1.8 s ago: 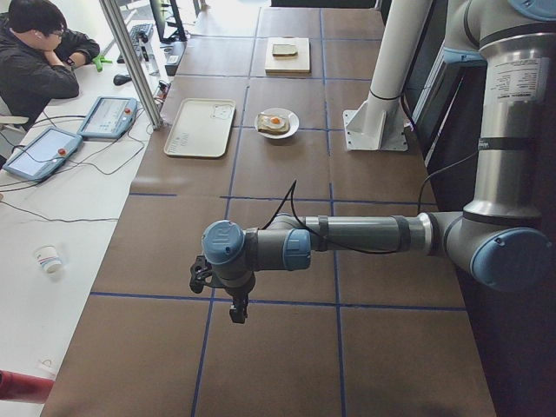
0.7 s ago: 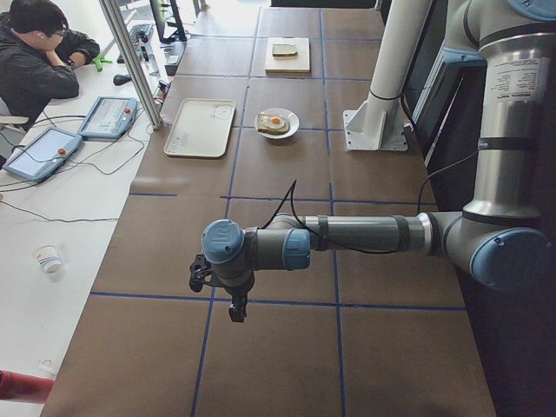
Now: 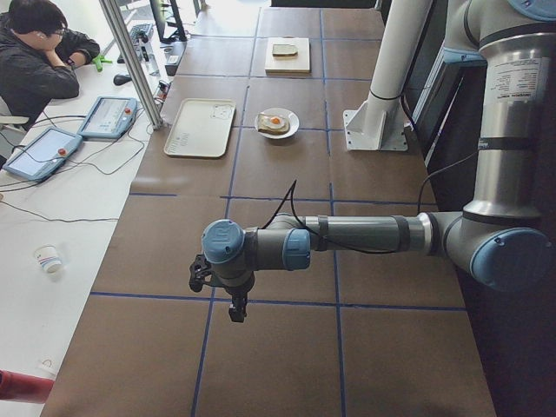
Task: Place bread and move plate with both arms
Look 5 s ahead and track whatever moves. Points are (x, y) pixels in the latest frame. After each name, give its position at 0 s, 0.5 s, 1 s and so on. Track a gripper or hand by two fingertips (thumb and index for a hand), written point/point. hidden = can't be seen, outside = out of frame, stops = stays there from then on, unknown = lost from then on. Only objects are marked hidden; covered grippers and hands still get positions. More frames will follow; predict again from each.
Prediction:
green-handled tool: (103, 59) (103, 59) (103, 59) (103, 59) (103, 59) (103, 59) (103, 59) (109, 59) (114, 59) stops
hand on the left: (46, 48)/(52, 44) (46, 47)/(53, 43) (47, 45)/(53, 42) (51, 45)/(57, 42) (67, 50)/(74, 48) (84, 55)/(90, 55) (99, 60)/(106, 60) (107, 62)/(115, 64) (114, 63)/(121, 66) (115, 63)/(122, 66) (97, 58)/(103, 59)
hand on the right: (69, 63)/(66, 68) (69, 63)/(66, 68) (69, 63)/(66, 68) (68, 63)/(65, 69) (64, 66)/(63, 72) (60, 69)/(60, 75) stops
robot's right gripper: (280, 3)/outside (279, 6)/(280, 2) (275, 11)/(276, 7) (272, 30)/(275, 25) (276, 41)/(278, 36) (281, 46)/(282, 42) (285, 47)/(286, 43) (285, 48)/(286, 45) stops

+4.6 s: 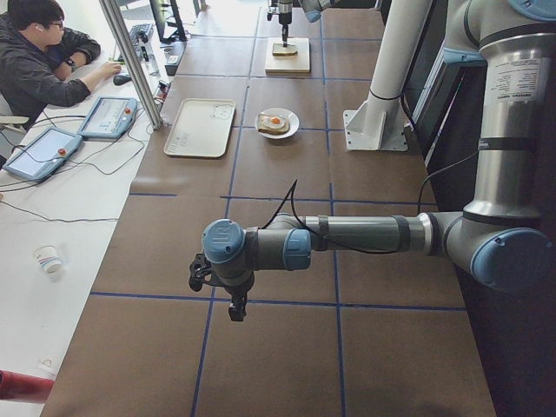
plain bread slice: (285, 49) (283, 49) (281, 49) (279, 49) (262, 45) (254, 53) (259, 76) (270, 103) (276, 117) stops
hand on the left: (115, 63)/(122, 66) (93, 57)/(99, 58) (71, 50)/(77, 50) (50, 44)/(55, 42) (32, 38)/(30, 34) (30, 39)/(27, 35) stops
hand on the right: (57, 70)/(56, 78) (61, 68)/(59, 75) (64, 66)/(62, 72) (68, 64)/(65, 69) stops
robot's left gripper: (244, 314)/(249, 282) (243, 314)/(249, 282) (243, 314)/(249, 282) (243, 313)/(249, 282) (243, 314)/(249, 282) (244, 314)/(249, 282) (244, 315)/(249, 282) (244, 315)/(249, 283) (243, 314)/(249, 282) (241, 311)/(247, 279) (231, 285)/(240, 255)
robot's right gripper: (286, 49)/(286, 48) (286, 48)/(286, 48) (284, 46)/(284, 46) (280, 39)/(280, 39) (268, 35)/(268, 35) (254, 52)/(254, 52) (265, 88)/(265, 88) (276, 106)/(276, 106) (280, 109)/(280, 109) (279, 107)/(278, 107) (265, 87)/(267, 85)

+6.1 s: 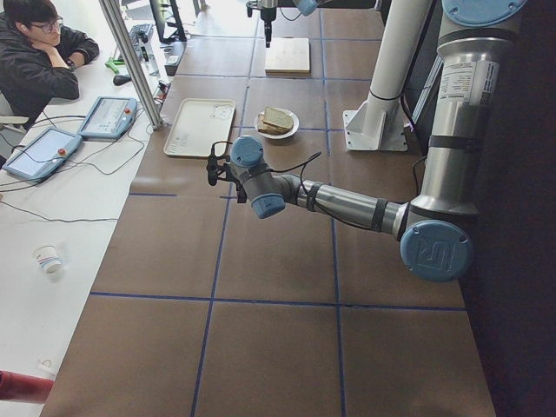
plain bread slice: (278, 118) (278, 118) (278, 118) (278, 118) (278, 118) (278, 118) (278, 118) (277, 113) (274, 104) (272, 96) (256, 92)
white round plate: (277, 123) (277, 123) (277, 123) (277, 123) (277, 123) (277, 123) (277, 123) (276, 118) (274, 109) (273, 100) (257, 96)
bread slice with fried egg: (273, 123) (273, 123) (273, 123) (273, 123) (273, 123) (273, 123) (273, 123) (272, 119) (270, 111) (268, 103) (253, 100)
robot's left gripper: (241, 197)/(240, 172) (253, 179)/(250, 156) (261, 159)/(257, 142) (276, 142)/(273, 131) (283, 142)/(281, 133) (285, 140)/(282, 133) (284, 138)/(282, 130) (283, 139)/(281, 132) (282, 136)/(280, 131) (281, 120)/(281, 119) (264, 108)/(263, 107)
robot's right gripper: (269, 48)/(268, 38) (269, 43)/(268, 34) (270, 39)/(269, 31) (269, 36)/(269, 28) (269, 35)/(269, 27) (269, 35)/(269, 27) (270, 35)/(269, 27) (270, 35)/(270, 27) (270, 34)/(270, 26) (270, 32)/(270, 25) (273, 27)/(272, 19)

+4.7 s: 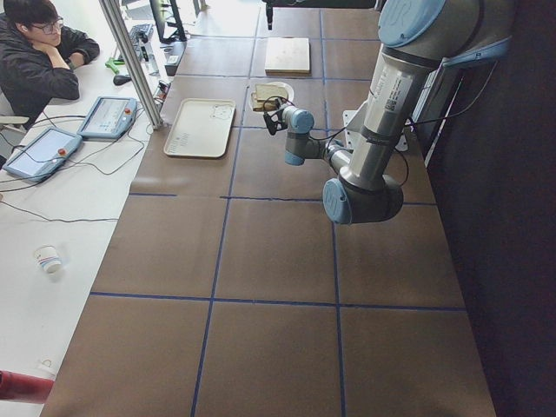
plain bread slice: (271, 92) (244, 92) (226, 101) (210, 112) (201, 118) stops
white round plate: (272, 96) (245, 96) (228, 106) (212, 117) (202, 124) stops
bread slice with fried egg: (268, 100) (241, 100) (224, 109) (208, 119) (198, 125) stops
robot's left gripper: (278, 111)/(278, 110) (246, 110)/(245, 108) (215, 122)/(214, 121) (211, 130)/(211, 129) (215, 133)/(212, 129) (218, 149)/(205, 132) (202, 172)/(191, 151) (187, 221)/(182, 194) (185, 258)/(187, 229) (221, 289)/(227, 262) (244, 315)/(253, 284)
robot's right gripper: (271, 31)/(270, 24) (275, 21)/(274, 14) (274, 18)/(274, 11) (273, 17)/(272, 10) (272, 17)/(271, 10) (272, 17)/(271, 10) (272, 16)/(271, 9) (272, 16)/(271, 9) (272, 15)/(271, 8) (272, 13)/(272, 7) (274, 11)/(276, 5)

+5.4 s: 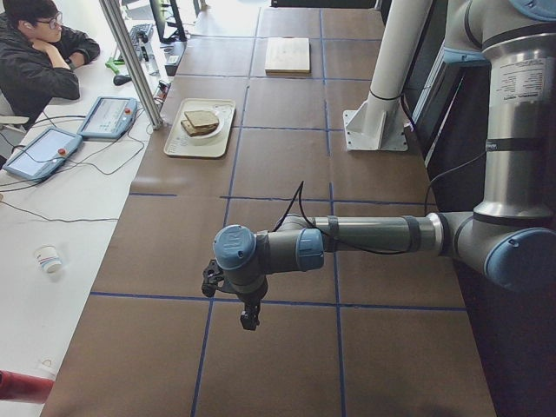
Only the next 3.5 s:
green-handled tool: (114, 63) (114, 63) (114, 63) (113, 62) (111, 61) (104, 53) (99, 46) (98, 44)
hand on the left: (33, 42)/(30, 38) (60, 46)/(62, 44) (86, 51)/(94, 50) (99, 57)/(109, 57) (106, 62)/(116, 64) (100, 53)/(109, 56) (94, 45)/(102, 50) (93, 43)/(101, 47)
hand on the right: (68, 63)/(65, 68) (64, 65)/(63, 70) (61, 67)/(61, 73) stops
robot's left gripper: (257, 323)/(264, 290) (258, 315)/(263, 282) stops

